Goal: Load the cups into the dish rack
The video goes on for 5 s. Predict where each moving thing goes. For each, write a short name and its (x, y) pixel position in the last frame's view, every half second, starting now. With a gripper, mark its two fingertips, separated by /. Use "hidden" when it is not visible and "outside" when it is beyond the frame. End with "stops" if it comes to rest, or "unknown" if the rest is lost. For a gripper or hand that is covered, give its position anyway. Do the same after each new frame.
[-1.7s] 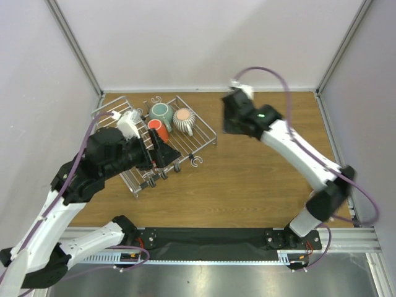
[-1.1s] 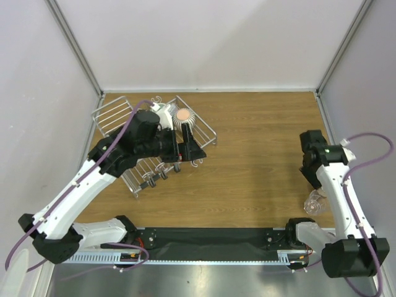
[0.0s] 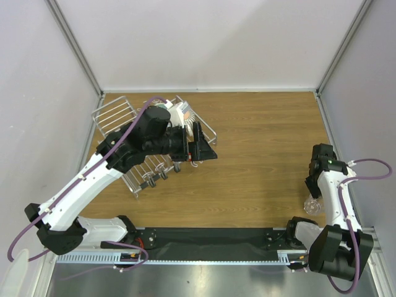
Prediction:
clear glass tumbler: (313, 204) (309, 205) (278, 176) (228, 117) (221, 112) (200, 120) (200, 113) (201, 112) (192, 127) (178, 130) (175, 133)
robot's left gripper: (197, 157)/(216, 156) (197, 157)/(216, 156) (198, 157)/(215, 156) (198, 133)/(204, 137) (189, 118)/(191, 127) (191, 116)/(194, 121) (192, 114)/(196, 117) (187, 105)/(205, 102) (184, 126)/(201, 125) (169, 128)/(185, 127) (165, 130)/(181, 129)
robot's right gripper: (313, 192)/(315, 196) (308, 194)/(308, 195) (271, 159)/(272, 160) (231, 110)/(231, 110) (233, 111)/(233, 111) (210, 119)/(210, 119) (208, 114)/(207, 114) (260, 105)/(273, 120) (268, 135)/(284, 149) (270, 139)/(287, 153) (269, 141)/(286, 155)

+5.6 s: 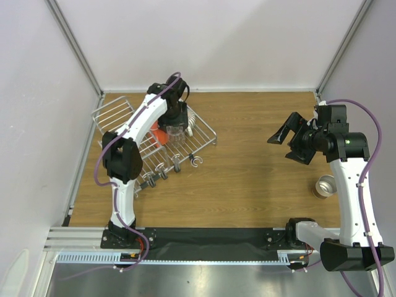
cream cup with brown band: (325, 187) (325, 187) (325, 187) (325, 187) (325, 187) (325, 187) (320, 186) (268, 141) (226, 116) (214, 113) (213, 113)
robot's left gripper: (166, 132)/(182, 130) (166, 133)/(182, 131) (163, 132)/(181, 130) (179, 118)/(199, 115) (197, 143)/(215, 142) (177, 156)/(194, 155) (176, 164)/(193, 162) (197, 153)/(211, 150) (197, 129)/(207, 126) (199, 121)/(209, 115) (202, 122)/(211, 114)
robot's right gripper: (269, 141)/(286, 155) (270, 141)/(287, 155) (270, 141)/(287, 155) (292, 145)/(308, 158) (319, 159)/(330, 169) (321, 171)/(330, 180) (317, 181)/(317, 181) (282, 130)/(282, 130) (226, 111)/(226, 111) (220, 111)/(220, 111) (221, 109)/(221, 109)

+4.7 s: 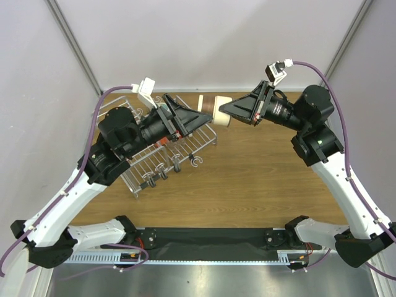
clear glass tumbler: (174, 136) (174, 136) (174, 136) (174, 136) (174, 136) (174, 136) (174, 136) (173, 138) (171, 139) (167, 140) (165, 141)
cream cup with brown band: (214, 110) (213, 116) (210, 120) (209, 122) (208, 126) (204, 133) (197, 135) (191, 136) (190, 137) (189, 139) (189, 140)
robot's left gripper: (201, 122)/(211, 116) (202, 121)/(211, 113) (202, 120)/(210, 113) (202, 123)/(209, 117) (196, 122)/(212, 119) (193, 131)/(208, 128) (188, 132)/(203, 130) (183, 134)/(197, 132) (181, 135)/(195, 133) (181, 137)/(195, 135) (181, 138)/(195, 136)
robot's right gripper: (220, 108)/(220, 108) (218, 114)/(218, 114) (214, 117)/(214, 117) (215, 118)/(215, 125) (249, 137)/(261, 149) (255, 142)/(269, 154) (264, 136)/(278, 149) (267, 138)/(280, 151) stops

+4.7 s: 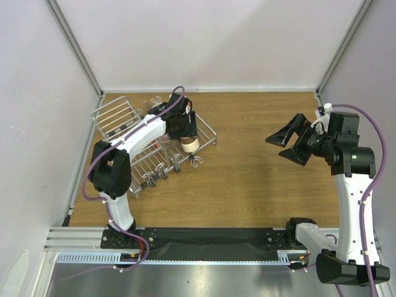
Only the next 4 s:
robot's left gripper: (181, 138)/(195, 136) (181, 138)/(195, 136) (182, 135)/(196, 131) (182, 135)/(196, 132) (181, 139)/(198, 135) (180, 142)/(198, 138) (183, 135)/(202, 131) (184, 127)/(205, 123) (187, 153)/(201, 149)
robot's right gripper: (267, 139)/(280, 152) (267, 140)/(280, 153) (266, 140)/(278, 153) (265, 141)/(277, 154) (265, 142)/(277, 155) (265, 142)/(277, 155) (265, 140)/(276, 154) (265, 142)/(276, 155) (263, 158)/(275, 170)

